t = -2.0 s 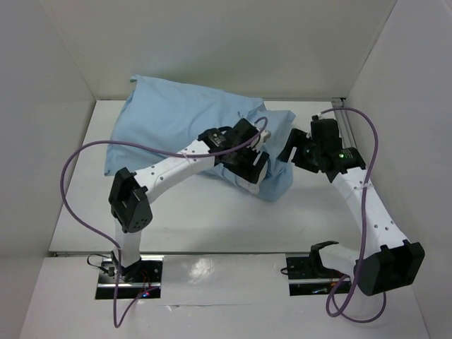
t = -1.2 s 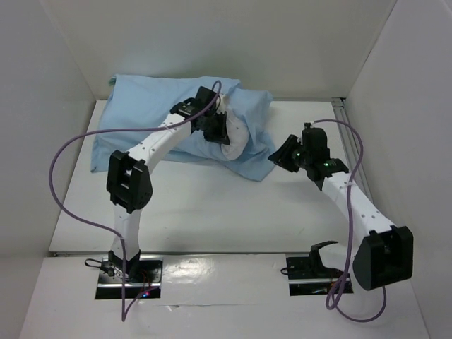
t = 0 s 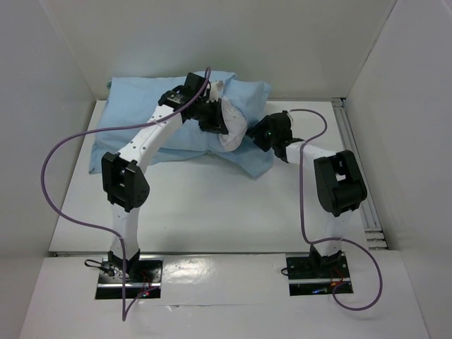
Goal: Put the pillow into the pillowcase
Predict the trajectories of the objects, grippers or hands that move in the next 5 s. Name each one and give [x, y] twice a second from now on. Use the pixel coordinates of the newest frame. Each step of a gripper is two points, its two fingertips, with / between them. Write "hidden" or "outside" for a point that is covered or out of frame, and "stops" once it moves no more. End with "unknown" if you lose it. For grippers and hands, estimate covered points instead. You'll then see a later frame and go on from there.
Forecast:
robot's left gripper: [226, 133]/[226, 133] [226, 133]/[226, 133] [228, 133]/[228, 133] [229, 132]/[229, 132] [229, 132]/[229, 132] [229, 133]/[229, 133] [230, 131]/[230, 131] [233, 136]/[233, 136] [215, 139]/[215, 139] [218, 146]/[230, 147] [217, 145]/[217, 145]
robot's right gripper: [246, 132]/[254, 141] [243, 128]/[243, 128] [256, 131]/[256, 131] [250, 137]/[260, 144] [245, 134]/[255, 143] [252, 136]/[252, 136] [231, 157]/[231, 157] [224, 154]/[224, 154] [234, 165]/[247, 164] [235, 141]/[249, 142] [244, 138]/[244, 138]

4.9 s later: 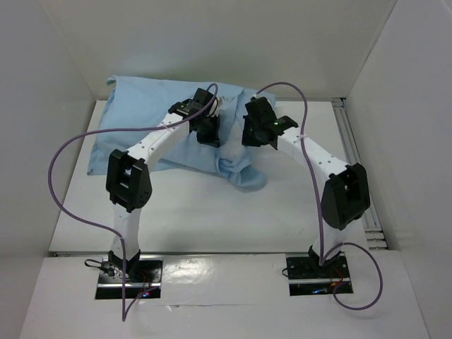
robot's left gripper: [218, 146]/[218, 146] [216, 143]/[216, 143] [218, 146]/[218, 146] [219, 143]/[219, 143] [218, 143]/[218, 143] [220, 144]/[220, 144] [225, 145]/[225, 145] [224, 138]/[224, 138] stops
robot's right gripper: [245, 142]/[245, 142] [242, 130]/[243, 130] [227, 116]/[236, 117] [246, 141]/[253, 141] [232, 131]/[232, 131] [241, 125]/[241, 125] [251, 116]/[258, 117] [240, 144]/[251, 142] [248, 143]/[259, 142] [256, 140]/[266, 139] [259, 139]/[274, 138]

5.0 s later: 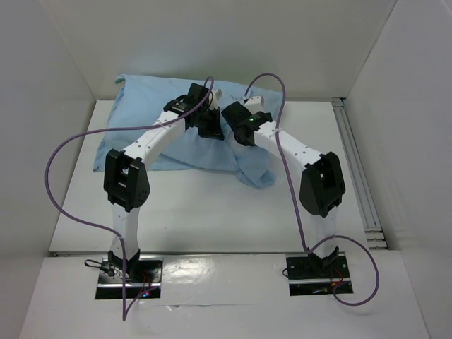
blue and green pillowcase: [188, 127] [189, 126] [187, 126] [186, 127] [186, 129] [186, 129] [185, 129] [184, 130] [189, 134] [210, 150] [213, 149]
robot's left gripper: [222, 138]/[222, 138] [221, 138]/[221, 138] [221, 138]/[221, 138] [219, 138]/[219, 138] [223, 127]/[223, 127] [214, 140]/[227, 139] [222, 134]/[222, 134] [221, 121]/[221, 121] [239, 125]/[239, 125] [267, 132]/[268, 132] [198, 129]/[201, 129]
robot's right gripper: [259, 139]/[274, 138] [275, 135]/[276, 135] [245, 128]/[245, 128] [231, 134]/[231, 134] [227, 137]/[227, 137] [229, 139]/[229, 139] [229, 140]/[229, 140] [223, 118]/[223, 118] [232, 121]/[252, 125] [280, 134]/[302, 143] [277, 172]/[285, 175]

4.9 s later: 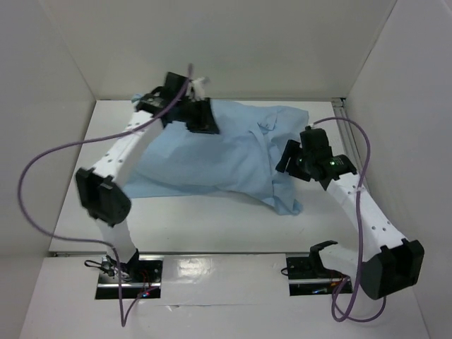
blue and green pillowcase: [214, 150] [203, 141] [196, 136] [196, 135] [196, 133] [196, 132] [197, 131] [200, 122] [221, 144] [225, 158] [228, 169]
robot's left gripper: [215, 132]/[220, 132] [129, 182]/[147, 170] [116, 213]/[127, 193] [122, 201]/[127, 191] [123, 184]/[123, 184] [117, 169]/[117, 169] [117, 169]/[117, 169] [110, 132]/[110, 132] [84, 100]/[84, 100] [98, 94]/[98, 94] [135, 114]/[146, 104]
robot's right gripper: [277, 167]/[292, 173] [257, 134]/[274, 141] [281, 139]/[300, 150] [285, 149]/[304, 161] [283, 161]/[300, 174] [286, 152]/[296, 168] [289, 150]/[292, 165] [304, 134]/[304, 134] [348, 99]/[348, 99] [351, 90]/[351, 90] [317, 103]/[332, 114]

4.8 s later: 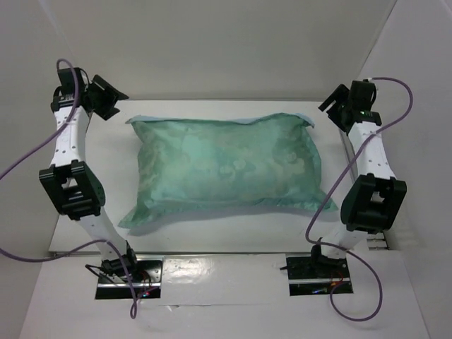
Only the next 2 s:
robot's left gripper: [120, 109]/[128, 96] [158, 145]/[169, 139] [170, 164]/[179, 160] [168, 128]/[177, 124] [146, 107]/[165, 99]
robot's right gripper: [321, 107]/[335, 120] [301, 119]/[307, 122] [280, 161]/[287, 164] [272, 136]/[279, 139] [282, 107]/[305, 117]

